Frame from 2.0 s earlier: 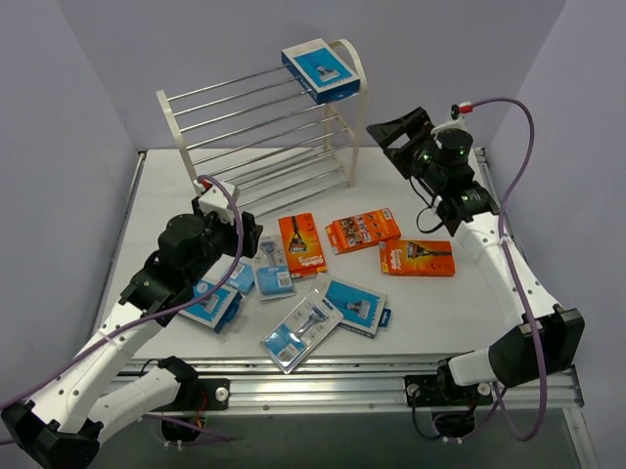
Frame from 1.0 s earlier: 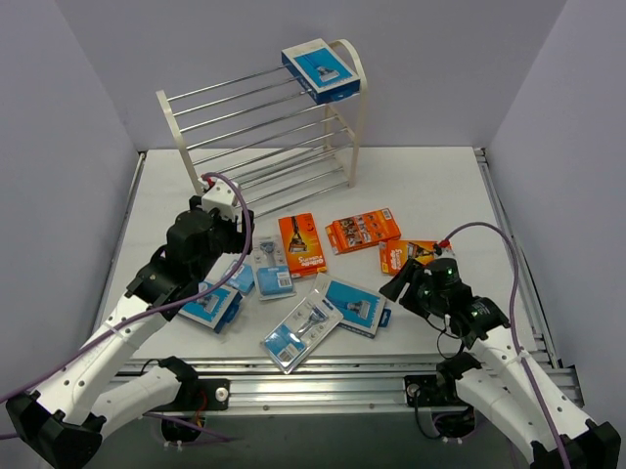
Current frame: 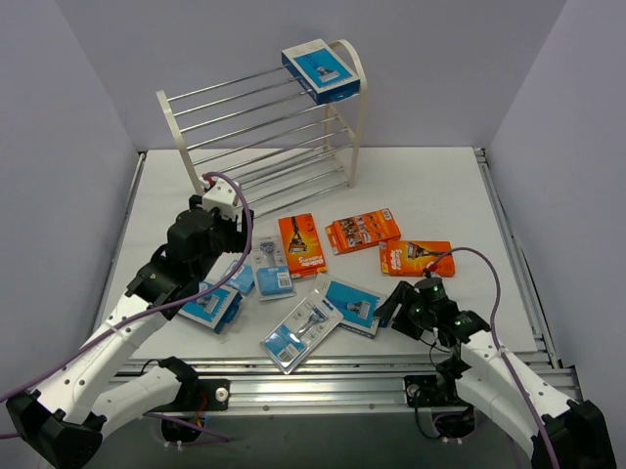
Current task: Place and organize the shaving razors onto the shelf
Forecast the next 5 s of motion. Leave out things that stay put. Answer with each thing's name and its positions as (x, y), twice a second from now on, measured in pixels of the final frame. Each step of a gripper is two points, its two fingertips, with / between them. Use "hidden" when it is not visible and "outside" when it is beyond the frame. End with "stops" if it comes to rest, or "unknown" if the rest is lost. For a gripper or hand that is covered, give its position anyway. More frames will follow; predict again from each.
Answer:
blue razor box: (349, 305) (349, 305) (348, 301) (347, 285) (344, 267) (342, 246) (339, 216) (328, 205) (313, 208) (306, 218) (305, 219)
clear razor blister pack: (302, 331) (302, 331) (300, 329) (290, 319) (281, 316) (283, 316) (292, 315) stops
robot's left gripper: (221, 215)/(252, 224) (221, 215)/(253, 224) (221, 215)/(253, 224) (220, 215)/(252, 224) (220, 215)/(252, 224) (223, 216)/(257, 225) (251, 232)/(278, 232) (297, 257)/(309, 247) (310, 250)/(320, 240) (299, 241)/(309, 231) (293, 237)/(301, 230)
robot's right gripper: (375, 314)/(389, 324) (374, 310)/(380, 315) (376, 308)/(378, 309) (375, 284)/(377, 285) (377, 267)/(379, 268) (375, 246)/(377, 248) (375, 222)/(376, 224) (363, 212)/(364, 214) (348, 215)/(349, 217) (343, 230)/(344, 231) (338, 241)/(339, 243)

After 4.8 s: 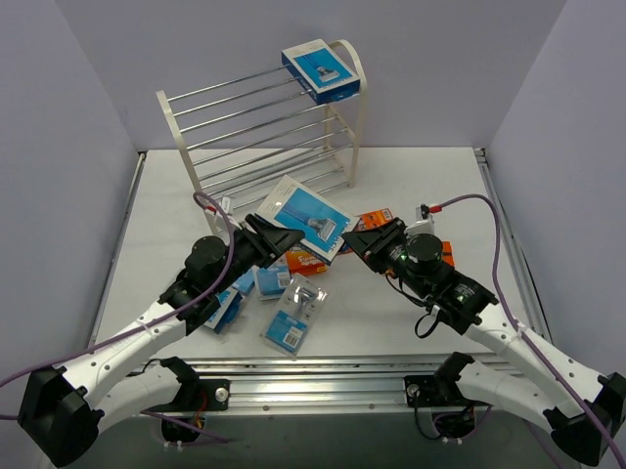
blue razor box: (307, 219) (303, 219) (275, 176) (247, 133) (228, 86) (247, 71) (262, 69) (267, 81) (269, 84) (269, 85) (264, 87)
robot's left gripper: (295, 238)/(303, 231) (293, 235)/(299, 230) (276, 233)/(283, 228) (220, 201)/(231, 195) (218, 109)/(227, 101) (248, 74)/(253, 63) (251, 83)/(256, 72) (256, 94)/(261, 83) (256, 93)/(261, 82) (254, 100)/(266, 78) (247, 103)/(262, 84)
robot's right gripper: (343, 235)/(344, 237) (334, 247)/(334, 248) (332, 244)/(339, 253) (346, 238)/(355, 248) (372, 228)/(384, 239) (389, 220)/(400, 233) (392, 226)/(403, 239) stops

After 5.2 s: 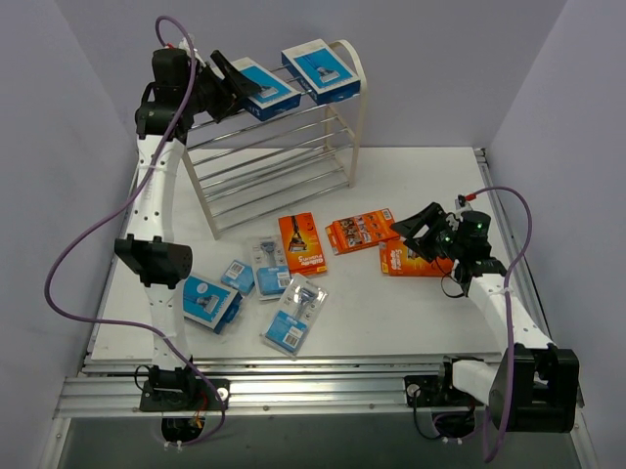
blue razor box: (260, 89) (254, 93) (248, 98) (243, 101) (243, 101) (253, 96) (254, 94) (260, 92) (268, 90) (273, 87) (274, 87)
robot's left gripper: (242, 105)/(259, 87) (236, 109)/(257, 91) (225, 116)/(247, 96) (212, 115)/(233, 93) (214, 111)/(235, 88) (226, 110)/(247, 87) (228, 108)/(250, 87) (233, 105)/(255, 85) (242, 103)/(264, 83) (252, 99)/(273, 80) (254, 99)/(274, 80)

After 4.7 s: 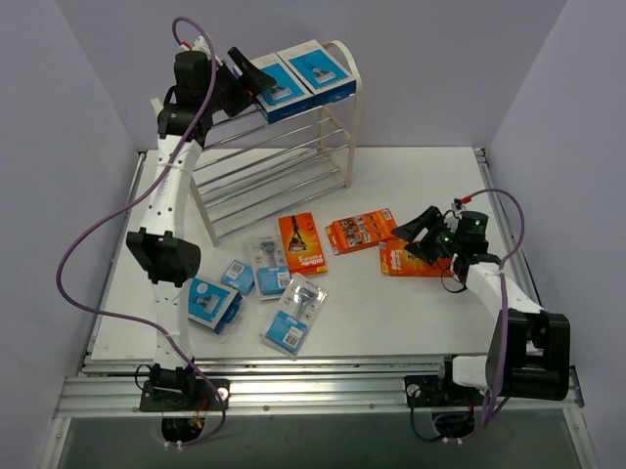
robot's left gripper: (253, 98)/(274, 79) (251, 99)/(272, 80) (235, 100)/(257, 81) (224, 93)/(247, 75) (196, 137)/(225, 128) (165, 217)/(198, 206) (141, 222)/(177, 207) (143, 222)/(181, 208) stops
robot's right gripper: (394, 232)/(404, 244) (395, 231)/(405, 243) (395, 233)/(405, 245) (395, 236)/(405, 248) (365, 242)/(378, 251) (273, 285)/(292, 285) (226, 313)/(246, 312) (215, 311)/(235, 312) (211, 308)/(228, 311) (211, 310)/(226, 315) (209, 310)/(222, 316)

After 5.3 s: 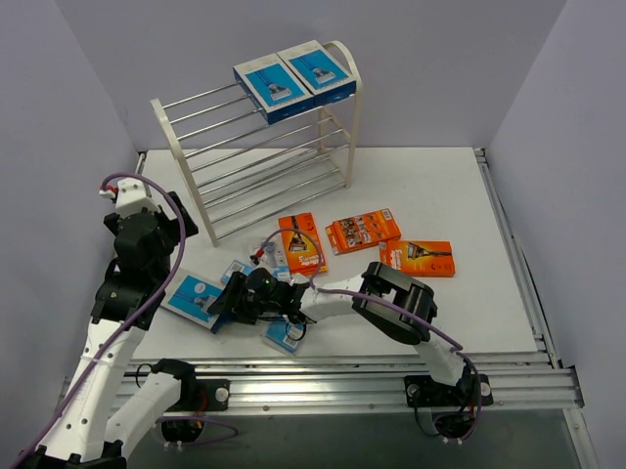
blue razor box with round sticker: (196, 300) (194, 299) (194, 297) (201, 291) (233, 265) (265, 239) (295, 224) (315, 215) (317, 203) (308, 174) (286, 136)
robot's left gripper: (146, 222)/(183, 208) (147, 222)/(184, 208) (148, 222)/(185, 208) (148, 222)/(185, 208) (147, 222)/(184, 208) (158, 219)/(194, 207) (176, 199)/(211, 192) (188, 178)/(222, 177) (203, 173)/(236, 176) (202, 181)/(235, 185) (203, 192)/(235, 196)
robot's right gripper: (209, 309)/(221, 315) (210, 309)/(218, 313) (212, 307)/(218, 310) (218, 292)/(224, 295) (239, 263)/(245, 266) (283, 239)/(289, 243) (314, 232)/(321, 236) (335, 223)/(341, 226) (339, 215)/(345, 219) (332, 185)/(338, 189) (316, 144)/(322, 148)

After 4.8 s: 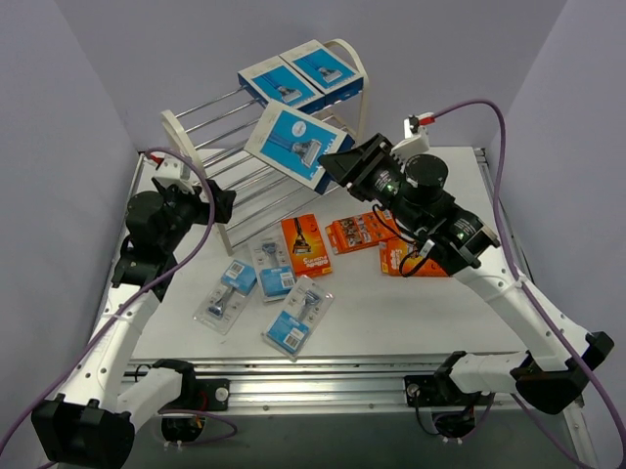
blue razor box with round sticker: (298, 148) (262, 113) (239, 100) (230, 102) (230, 105) (233, 107) stops
robot's left gripper: (201, 188)/(234, 192) (207, 197)/(239, 201) (198, 198)/(233, 199) (193, 203)/(230, 203) (194, 204)/(231, 204) (194, 204)/(231, 204) (193, 205)/(230, 205) (189, 205)/(226, 204) stops
robot's right gripper: (322, 156)/(328, 161) (293, 115)/(299, 120) (249, 115)/(256, 120) (240, 118)/(248, 123) (238, 117)/(245, 123) (238, 119)/(249, 128) (239, 116)/(255, 130) (239, 120)/(257, 135) (240, 130)/(259, 145) (244, 124)/(260, 136) (248, 119)/(262, 131)

